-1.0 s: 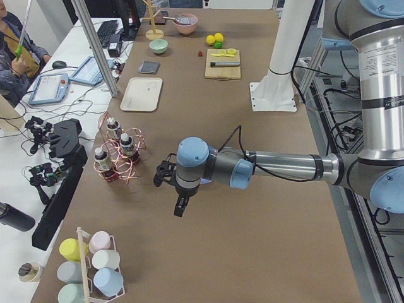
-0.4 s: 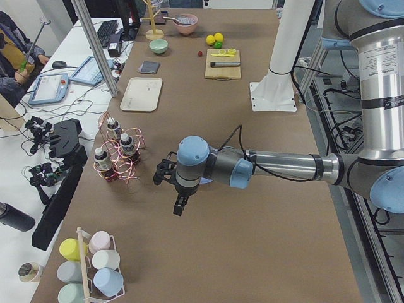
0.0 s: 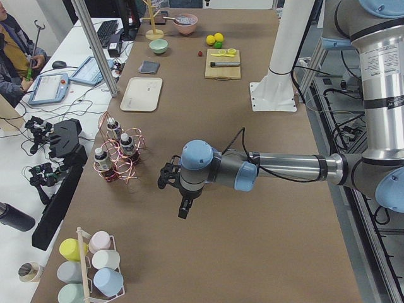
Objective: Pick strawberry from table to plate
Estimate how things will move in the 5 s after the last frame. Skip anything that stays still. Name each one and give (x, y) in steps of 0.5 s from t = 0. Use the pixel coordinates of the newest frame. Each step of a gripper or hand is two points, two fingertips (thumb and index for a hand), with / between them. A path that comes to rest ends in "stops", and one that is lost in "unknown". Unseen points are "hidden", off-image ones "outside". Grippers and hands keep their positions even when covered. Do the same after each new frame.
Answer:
blue plate: (202, 164) (202, 164) (202, 164) (202, 164) (202, 164) (201, 155) (198, 138) (196, 121) (201, 99) (208, 91) (211, 90)
grabber stick with green handle: (33, 52) hidden hidden hidden (33, 52) (30, 48) (25, 43) (19, 37) (20, 37) (22, 36) (25, 35)
left gripper: (180, 217)/(184, 218) (183, 208)/(187, 209) (188, 202)/(192, 203) (189, 197)/(192, 198) (189, 193)/(193, 194) (189, 180)/(192, 180) (187, 159)/(191, 160) (186, 138)/(189, 139) (194, 114)/(197, 114) (204, 104)/(207, 104) (210, 103)/(213, 103)
right gripper: (206, 6)/(208, 6) (207, 6)/(209, 6) (207, 7)/(209, 7) (207, 6)/(209, 6) (207, 6)/(208, 6) (204, 8)/(206, 8) (200, 11)/(202, 11) (196, 15)/(198, 15) (194, 29)/(197, 29) (196, 44)/(199, 44) (199, 54)/(201, 54)
hand on the right: (34, 59)/(33, 66) (37, 61)/(37, 67) (40, 62)/(41, 68) (38, 62)/(39, 69) (36, 63)/(36, 70) (31, 57)/(31, 62) (24, 45)/(22, 47) (17, 34)/(13, 31) (18, 32)/(13, 30) (21, 34)/(17, 32) (25, 34)/(20, 32)

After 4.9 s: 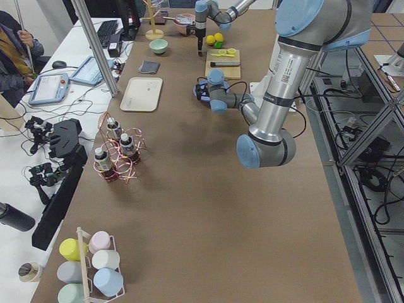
red strawberry: (200, 54) (200, 54) (200, 57) (199, 63) (206, 76) (213, 90) stops
left gripper: (210, 104)/(213, 104) (211, 103)/(214, 103) (204, 111)/(206, 111) (191, 124)/(193, 124) (186, 134)/(189, 135) (182, 145)/(185, 145) (175, 151)/(178, 152) (168, 162)/(172, 163) (164, 181)/(168, 182) (159, 199)/(164, 201) (160, 206)/(165, 207)
right gripper: (199, 54)/(201, 54) (199, 55)/(202, 55) (199, 59)/(201, 59) (198, 65)/(200, 65) (204, 78)/(207, 78) (211, 91)/(213, 91) (200, 68)/(203, 68) (193, 47)/(196, 47) (195, 30)/(197, 30) (196, 14)/(198, 14) (196, 11)/(199, 11)

